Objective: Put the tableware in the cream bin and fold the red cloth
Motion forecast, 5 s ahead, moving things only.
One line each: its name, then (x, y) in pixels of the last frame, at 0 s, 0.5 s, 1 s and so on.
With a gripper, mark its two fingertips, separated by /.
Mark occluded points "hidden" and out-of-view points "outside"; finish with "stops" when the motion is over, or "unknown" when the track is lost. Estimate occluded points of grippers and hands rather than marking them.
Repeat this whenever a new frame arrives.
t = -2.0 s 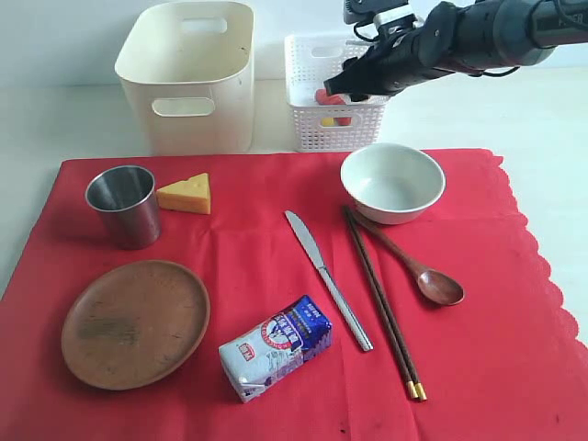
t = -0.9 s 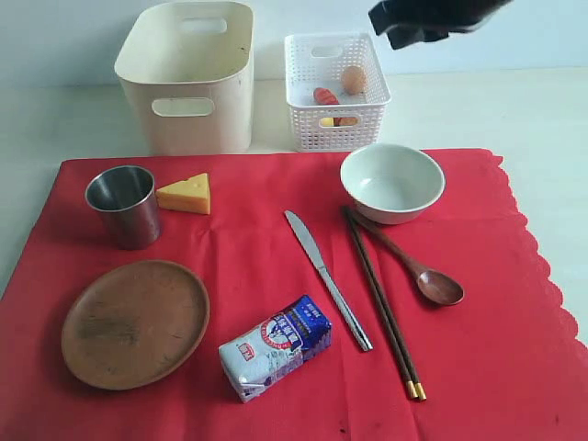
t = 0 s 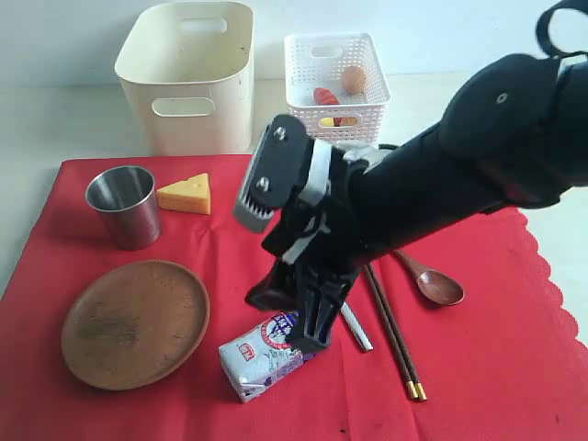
blue and white milk carton: (276, 348) (276, 348) (274, 293) (308, 207) (361, 116) (362, 85) (356, 62) (353, 65) (354, 78) (354, 89) hidden
robot's right gripper: (249, 303)/(266, 252) (256, 389)/(254, 294) (266, 376)/(261, 324) (258, 226)/(284, 188) (320, 109)/(362, 96) (341, 72)/(380, 66) (329, 50)/(365, 45) (330, 58)/(362, 54) (337, 56)/(370, 52) (318, 61)/(376, 46) (252, 49)/(300, 21)

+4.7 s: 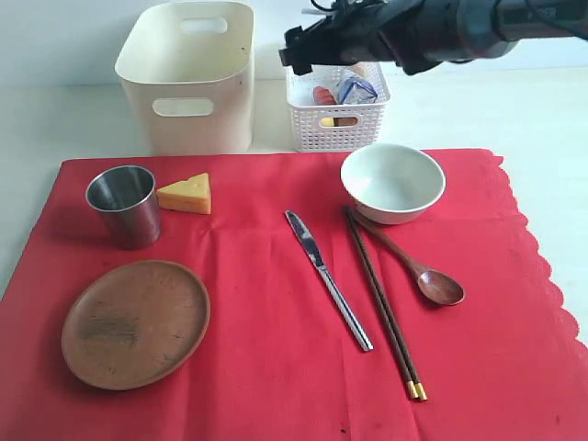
yellow cheese wedge: (187, 195) (187, 195) (187, 195) (187, 188) (187, 168) (186, 148) (246, 98) (328, 45) (337, 63) (314, 95) (314, 95)
robot's right gripper: (290, 51)/(348, 32) (243, 78)/(281, 51) (184, 174)/(212, 137) (178, 196)/(207, 158) (180, 209)/(201, 179) (177, 192)/(198, 161) (227, 93)/(256, 63) (332, 62)/(365, 46) (329, 66)/(364, 59) (309, 77)/(361, 65) (387, 13)/(391, 13)

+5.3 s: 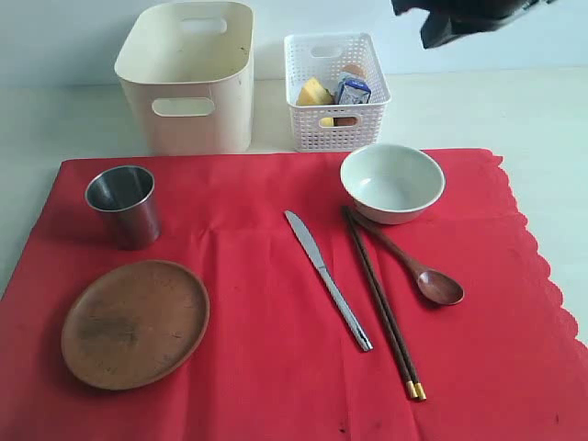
robot's right gripper: (423, 40)/(424, 40) (471, 201)/(471, 201) (446, 175)/(491, 190) (418, 165)/(466, 176) (415, 170)/(461, 179) (403, 182)/(448, 190) (402, 187)/(447, 195) (402, 187)/(446, 195) (403, 187)/(445, 195) (408, 188)/(441, 194) (422, 184)/(427, 185)

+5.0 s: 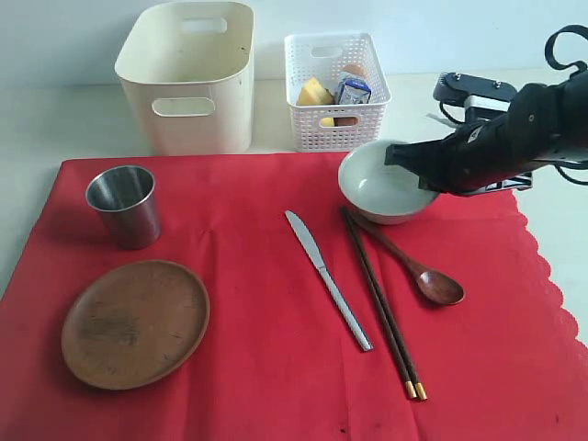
white bowl: (390, 182) (402, 77) (220, 11) (169, 33) (167, 57) hidden hidden hidden hidden hidden hidden
robot's right gripper: (422, 184)/(427, 185) (437, 87)/(443, 89) (280, 13)/(285, 15) (205, 38)/(211, 40) (189, 41)/(221, 48) (224, 9)/(263, 5) outside (246, 1)/(246, 1) (243, 93)/(244, 93) (184, 167)/(185, 167) (114, 170)/(160, 160)

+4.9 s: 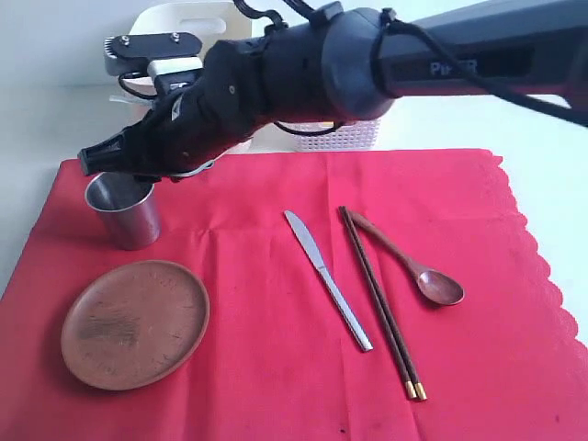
steel cup: (124, 207) (124, 207) (130, 217) (200, 141) (269, 64) (298, 22) (263, 30) (228, 37) (204, 58) (195, 97) (195, 97)
robot's right gripper: (124, 171)/(160, 163) (113, 188)/(165, 175) (147, 201)/(153, 199) (189, 70)/(195, 69) outside (323, 16)/(328, 15) outside (225, 31)/(230, 32) (222, 40)/(237, 42) (203, 36)/(250, 39) outside

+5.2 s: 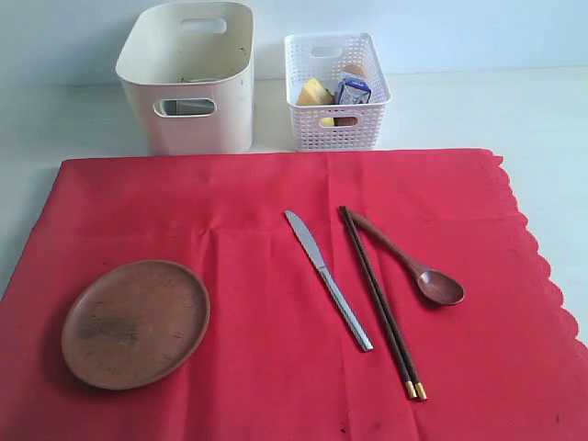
brown wooden plate: (135, 324) (135, 324) (135, 324) (135, 324) (135, 324) (130, 339) (124, 357) (138, 312) (153, 267) (134, 172) (133, 64)
robot's right gripper: outside outside (217, 112)/(217, 112) (155, 242)/(159, 239) (151, 301)/(196, 274) (172, 312)/(190, 301) (172, 308)/(180, 303) (179, 256)/(184, 253) (190, 212)/(195, 209) (169, 135)/(175, 134) (186, 4)/(192, 5)

